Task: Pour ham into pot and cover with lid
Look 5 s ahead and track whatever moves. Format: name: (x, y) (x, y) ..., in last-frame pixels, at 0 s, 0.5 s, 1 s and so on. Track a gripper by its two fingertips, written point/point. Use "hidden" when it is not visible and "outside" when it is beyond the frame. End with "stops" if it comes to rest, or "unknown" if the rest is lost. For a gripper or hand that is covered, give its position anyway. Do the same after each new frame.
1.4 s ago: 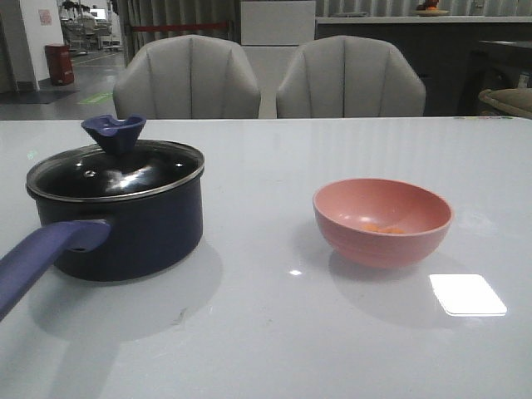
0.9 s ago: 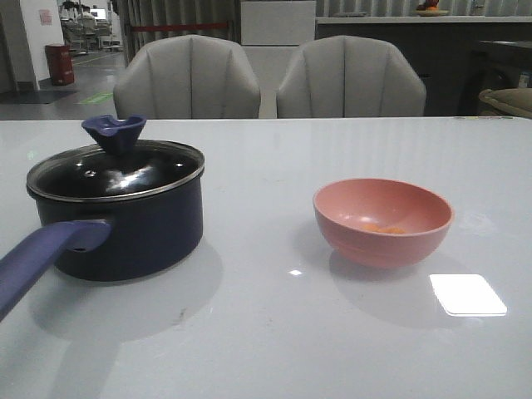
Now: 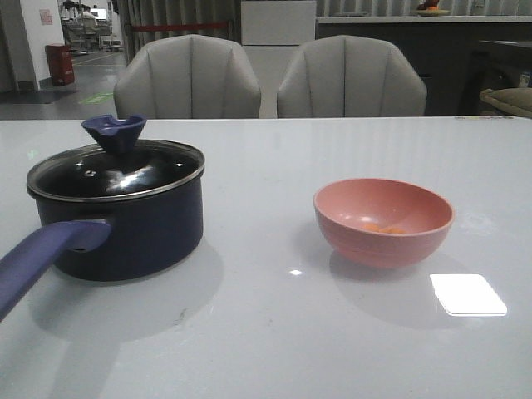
glass lid with blue knob: (116, 165) (116, 165) (116, 165) (116, 165) (116, 165) (116, 165) (116, 165) (84, 126) (31, 122) (11, 210) (3, 245)
robot's left gripper: outside outside outside outside/(23, 1) (116, 75)/(176, 74) (138, 104)/(195, 106) (140, 146)/(194, 142) (144, 111)/(185, 109) outside/(30, 82) outside outside

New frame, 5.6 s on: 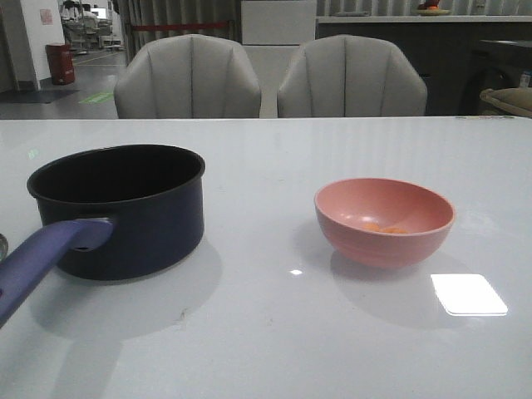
pink bowl: (383, 221) (383, 221) (383, 221) (383, 221) (383, 221) (383, 221) (383, 221) (383, 221) (332, 156) (171, 88) (125, 37)
ham slices: (383, 231) (383, 231) (383, 231) (383, 231) (383, 231) (383, 231) (383, 231) (383, 231) (335, 168) (179, 106) (131, 85)
robot's right gripper: outside outside outside outside outside outside (454, 158)/(508, 160) (419, 211)/(445, 212) (393, 144)/(409, 145) (217, 74)/(232, 74) (173, 17)/(189, 13)

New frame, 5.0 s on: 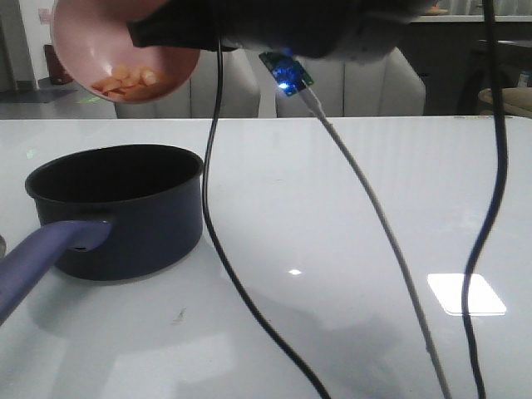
pink bowl: (125, 35) (101, 90) (112, 68) (148, 60) (328, 130) (363, 209) (378, 224) stops
ham slices: (131, 82) (123, 165) hidden hidden hidden hidden hidden hidden hidden hidden hidden
robot's right gripper: (174, 17)/(189, 14) (123, 50)/(131, 33) (160, 48)/(175, 43) (206, 56)/(221, 56) (364, 117)/(378, 117) (401, 196)/(416, 196) (401, 205)/(445, 202) (443, 54)/(499, 51) outside outside outside

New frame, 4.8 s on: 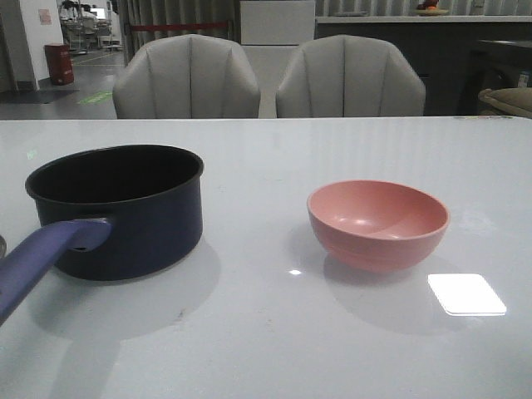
glass lid with blue knob: (3, 245) (3, 245) (3, 245) (3, 245) (3, 245) (4, 232) (6, 199) (31, 104) (90, 135) (111, 160) (111, 164)
robot's left gripper: outside outside outside outside outside outside outside (24, 82)/(68, 80) (140, 119)/(176, 119) (142, 140)/(177, 140) (139, 140)/(184, 140)

